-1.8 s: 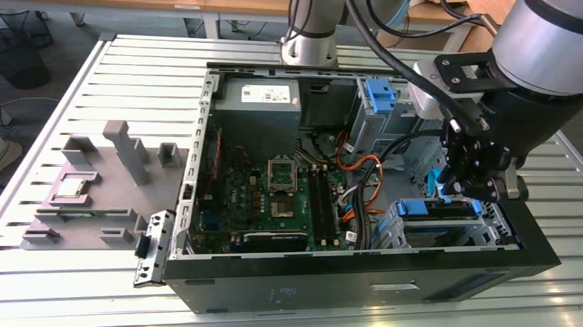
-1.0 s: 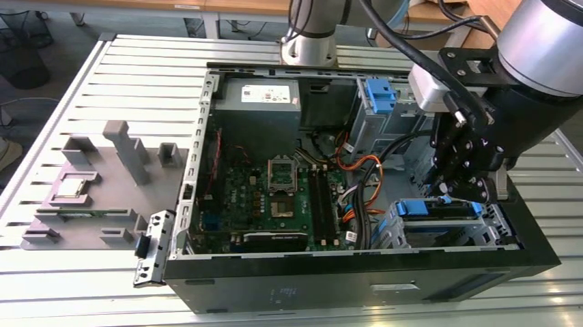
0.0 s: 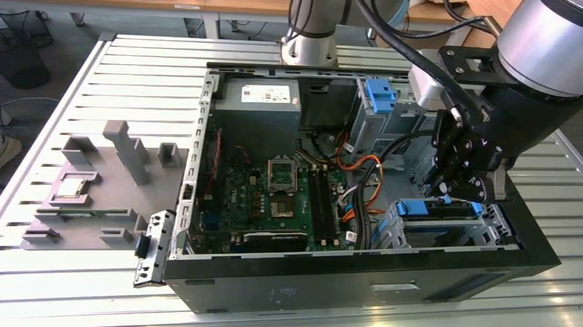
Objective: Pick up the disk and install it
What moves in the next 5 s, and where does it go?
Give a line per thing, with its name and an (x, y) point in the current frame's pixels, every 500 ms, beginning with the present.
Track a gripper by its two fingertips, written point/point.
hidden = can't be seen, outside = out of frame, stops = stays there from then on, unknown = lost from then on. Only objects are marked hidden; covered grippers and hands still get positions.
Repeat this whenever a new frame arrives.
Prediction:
gripper: (435, 183)/(438, 193) (440, 183)/(443, 193) (449, 183)/(452, 192) (457, 182)/(460, 192) (464, 182)/(467, 192) (467, 182)/(471, 192) (468, 182)/(472, 192) (469, 181)/(473, 191) (471, 179)/(475, 189) stops

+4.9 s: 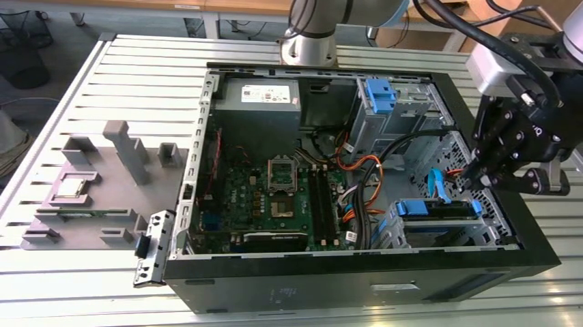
gripper: (473, 176)/(477, 186) (472, 173)/(476, 183) (472, 171)/(476, 181) (475, 171)/(479, 180) (479, 170)/(483, 180) (483, 170)/(487, 179) (486, 169)/(490, 178) (485, 166)/(489, 175) (485, 163)/(489, 172) stops

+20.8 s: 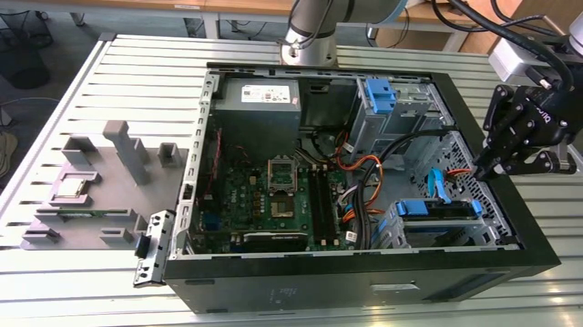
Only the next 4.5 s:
gripper: (484, 164)/(490, 176) (483, 165)/(488, 177) (483, 165)/(488, 177) (484, 168)/(487, 174) (484, 168)/(487, 174) (486, 166)/(489, 172) (486, 165)/(489, 170) (478, 165)/(480, 171) (473, 166)/(476, 172) (473, 166)/(476, 172)

